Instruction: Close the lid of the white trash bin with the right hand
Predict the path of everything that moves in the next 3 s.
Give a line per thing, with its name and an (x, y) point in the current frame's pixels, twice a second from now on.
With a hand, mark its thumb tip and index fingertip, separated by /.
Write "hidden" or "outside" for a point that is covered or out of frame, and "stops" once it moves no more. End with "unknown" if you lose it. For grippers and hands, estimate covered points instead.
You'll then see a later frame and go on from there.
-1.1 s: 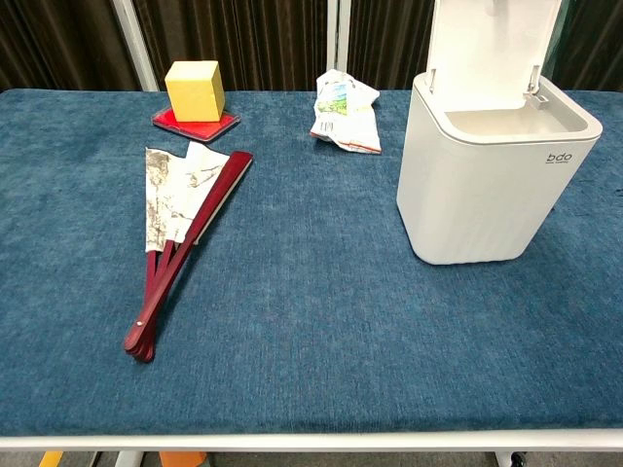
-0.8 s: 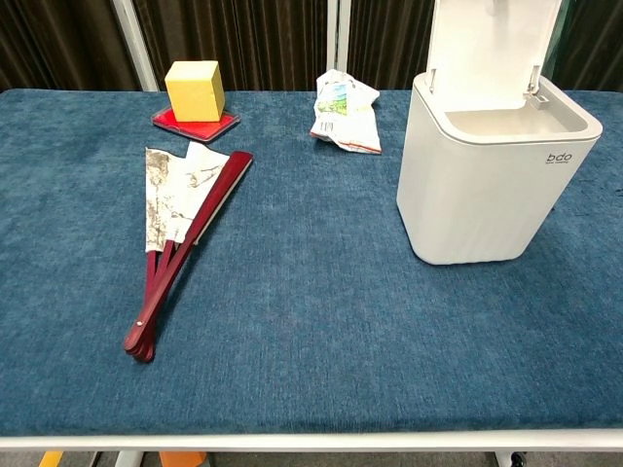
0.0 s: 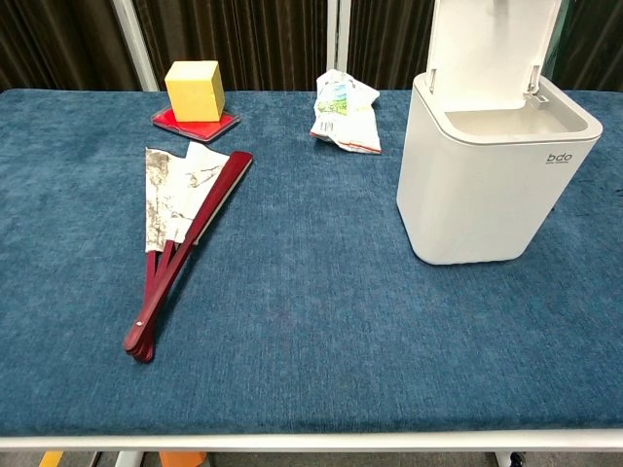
white trash bin lid: (490, 47) (490, 47) (490, 49) (499, 83) (503, 105) stops
right robot hand: outside (535, 0)/(501, 0) (555, 0)/(492, 0) (593, 95)/(472, 70) (600, 147)/(480, 114) (604, 150)/(483, 113) outside

